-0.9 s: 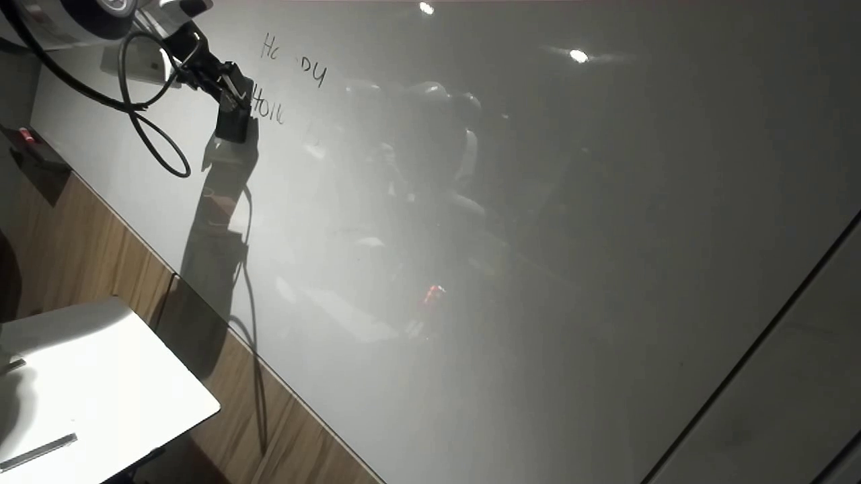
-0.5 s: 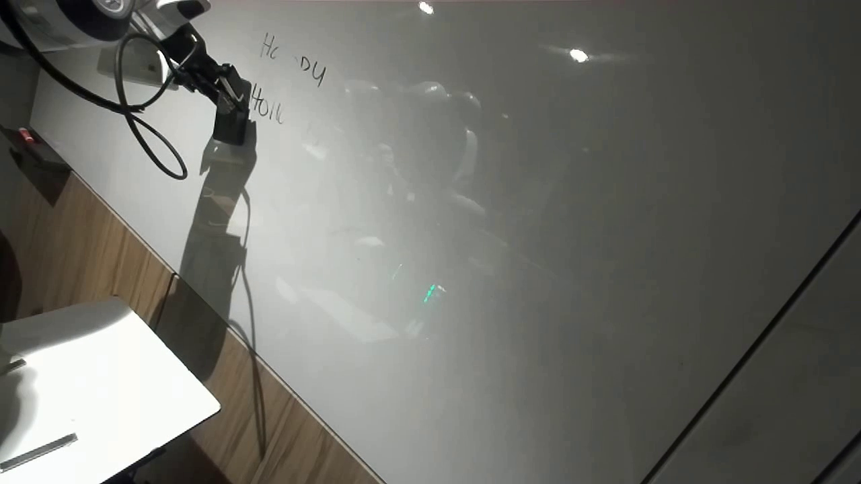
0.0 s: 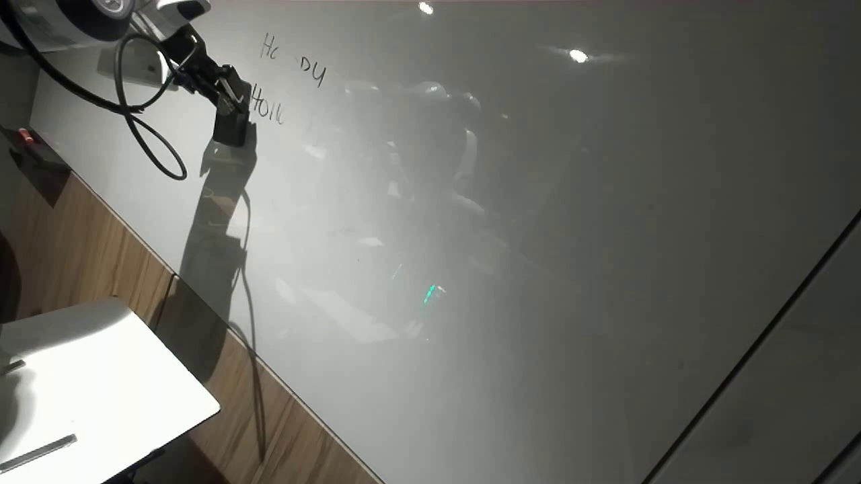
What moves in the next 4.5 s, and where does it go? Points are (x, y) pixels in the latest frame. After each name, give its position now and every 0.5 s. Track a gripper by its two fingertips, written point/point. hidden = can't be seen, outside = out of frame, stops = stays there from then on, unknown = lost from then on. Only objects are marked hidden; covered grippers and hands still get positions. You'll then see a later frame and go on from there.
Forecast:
black whiteboard eraser: (233, 114) (225, 122) (217, 129) (210, 135) (211, 121) (218, 113) (243, 126) (239, 132) (234, 129) (242, 100)
gripper: (241, 110)/(220, 106) (330, 159)/(309, 159) (284, 182)/(260, 179) (228, 128)/(202, 122) (218, 93)/(195, 86) (230, 111)/(209, 106) (252, 123)/(234, 120) (249, 128)/(230, 125) (245, 125)/(226, 123) (251, 90)/(232, 90)

